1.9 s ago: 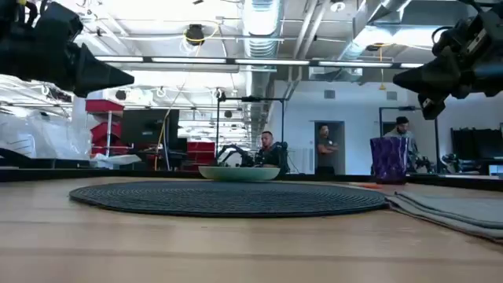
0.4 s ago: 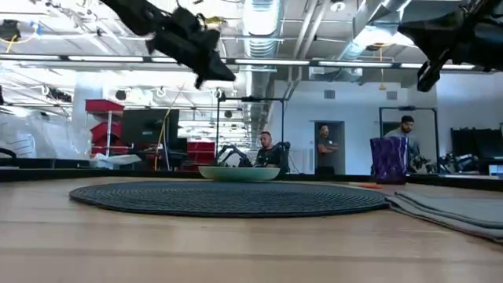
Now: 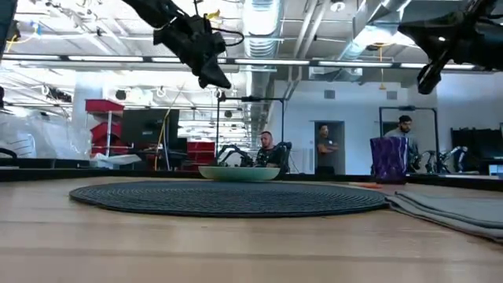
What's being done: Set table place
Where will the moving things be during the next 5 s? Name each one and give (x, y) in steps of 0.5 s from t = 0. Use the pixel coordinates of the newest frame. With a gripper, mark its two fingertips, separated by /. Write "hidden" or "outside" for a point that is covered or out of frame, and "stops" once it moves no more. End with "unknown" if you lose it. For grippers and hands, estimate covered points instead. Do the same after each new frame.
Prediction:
pale green plate: (239, 173) (239, 173) (239, 173) (239, 173) (241, 173) (240, 173) (240, 173) (240, 173) (233, 152) (226, 131) (219, 120)
left gripper: (229, 88)/(230, 86) (218, 132)/(220, 130) (218, 141)/(222, 138) (214, 159)/(219, 156) (210, 165)/(218, 163) (191, 154)/(229, 160) (216, 155)/(219, 152) (220, 165)/(222, 161) (214, 145)/(214, 144) (208, 125)/(207, 127) (207, 114)/(198, 118)
right gripper: (398, 28)/(398, 30) (396, 28)/(392, 40) (396, 29)/(391, 42) (396, 29)/(391, 42) (395, 31)/(390, 44) (395, 32)/(390, 46) (394, 36)/(389, 52) (394, 34)/(387, 57) (392, 42)/(387, 64) (390, 51)/(386, 70) (388, 57)/(385, 75)

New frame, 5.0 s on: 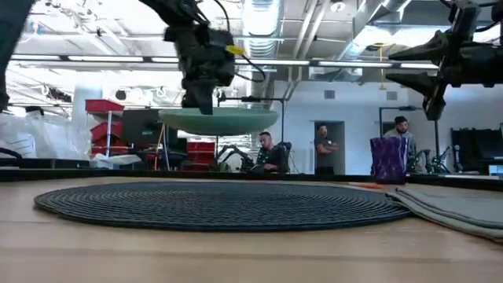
pale green plate: (219, 120) (211, 126) (195, 142) (200, 152) (206, 163) (210, 176) stops
left gripper: (207, 114)/(198, 118) (183, 124)/(176, 142) (175, 139)/(169, 152) (184, 136)/(171, 148) (192, 133)/(173, 145) (195, 141)/(172, 148) (213, 133)/(175, 128) (241, 101)/(228, 106) (248, 92)/(242, 101) stops
right gripper: (388, 57)/(385, 75) (388, 57)/(385, 75) (388, 57)/(385, 75) (389, 56)/(385, 75) (389, 55)/(385, 74) (390, 54)/(386, 73) (390, 64)/(388, 78) (376, 114)/(380, 116) (361, 150)/(370, 155) (358, 169)/(375, 176) (351, 177)/(369, 183)

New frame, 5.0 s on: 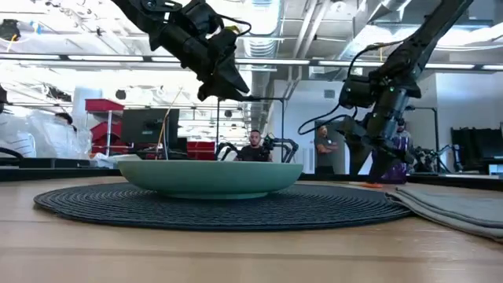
right gripper: (351, 177)/(369, 183) (358, 182)/(366, 184) (361, 173)/(365, 174) (353, 154)/(359, 156) (354, 170)/(367, 177) (351, 176)/(364, 184) (347, 183)/(361, 186) (350, 187)/(357, 187) (346, 171)/(350, 171) (344, 163)/(348, 164) (351, 175)/(357, 176)

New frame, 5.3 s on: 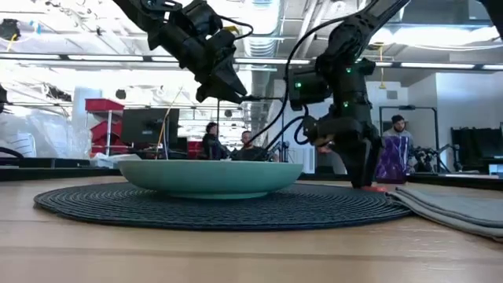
left gripper: (247, 94)/(240, 103) (246, 94)/(240, 103) (239, 96)/(234, 106) (229, 98)/(226, 111) (259, 81)/(256, 87) (275, 52)/(272, 57) (243, 52)/(231, 61) (221, 106)/(208, 112) (220, 164)/(215, 163) (226, 164)/(222, 164) (228, 165)/(223, 166)
right gripper: (356, 188)/(365, 188) (361, 187)/(367, 187) (357, 176)/(362, 176) (351, 162)/(355, 162) (359, 155)/(364, 155) (371, 162)/(376, 162) (388, 178)/(393, 178) (396, 179)/(401, 179) (386, 174)/(392, 175) (333, 159)/(342, 166) (312, 153)/(321, 160)

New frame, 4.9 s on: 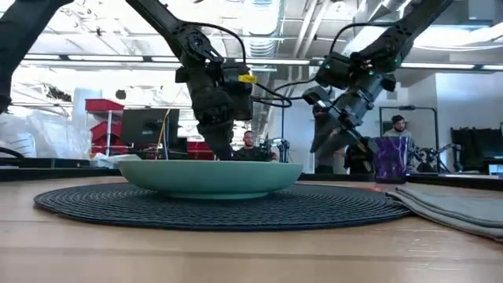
pale green plate: (211, 178) (204, 178) (197, 177) (196, 177) stops
round dark woven placemat: (225, 204) (216, 203) (208, 202) (206, 201) (206, 201) (206, 201) (201, 202) stops
orange-handled knife: (354, 187) (352, 187) (349, 188) (349, 188) (349, 188) (348, 188) (333, 187) (324, 187) stops
left gripper: (230, 164)/(226, 164) (217, 170)/(212, 170) (203, 176)/(198, 176) (200, 177)/(195, 178) (200, 177)/(195, 178) (200, 177)/(195, 178) (209, 175)/(203, 176) (219, 169)/(213, 169) (210, 162)/(205, 162) (193, 157)/(188, 157) (175, 151)/(170, 151)
right gripper: (311, 152)/(318, 159) (317, 156)/(330, 167) (322, 160)/(342, 175) (332, 168)/(353, 180) (344, 178)/(363, 185) (353, 185)/(364, 187) (345, 164)/(351, 165) (354, 165)/(358, 166) (359, 176)/(364, 176) (352, 176)/(357, 176) (345, 175)/(349, 176)

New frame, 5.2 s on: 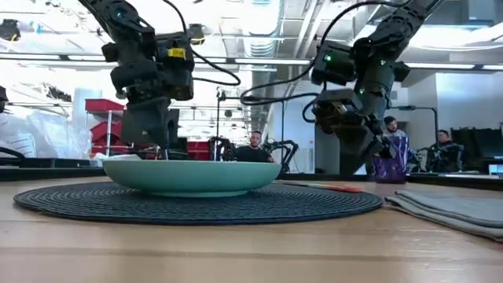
pale green plate: (192, 177) (190, 177) (190, 177) (199, 178) (211, 178) (224, 178) stops
round dark woven placemat: (198, 202) (196, 202) (196, 202) (210, 203) (227, 204) (240, 204) stops
orange-handled knife: (324, 187) (322, 187) (321, 187) (331, 187) (341, 188) (339, 188) (344, 187) (349, 187) stops
left gripper: (168, 149)/(163, 149) (156, 163)/(150, 163) (145, 179)/(139, 179) (151, 184)/(145, 184) (161, 185)/(154, 185) (167, 184)/(161, 184) stops
right gripper: (342, 175)/(347, 176) (338, 183)/(343, 183) (337, 182)/(342, 183) (348, 185)/(353, 185) (355, 187)/(360, 187) (339, 184)/(343, 185) (338, 180)/(342, 181) (337, 177)/(341, 178) (341, 178)/(345, 179) (350, 184)/(354, 185) (343, 182)/(347, 183)

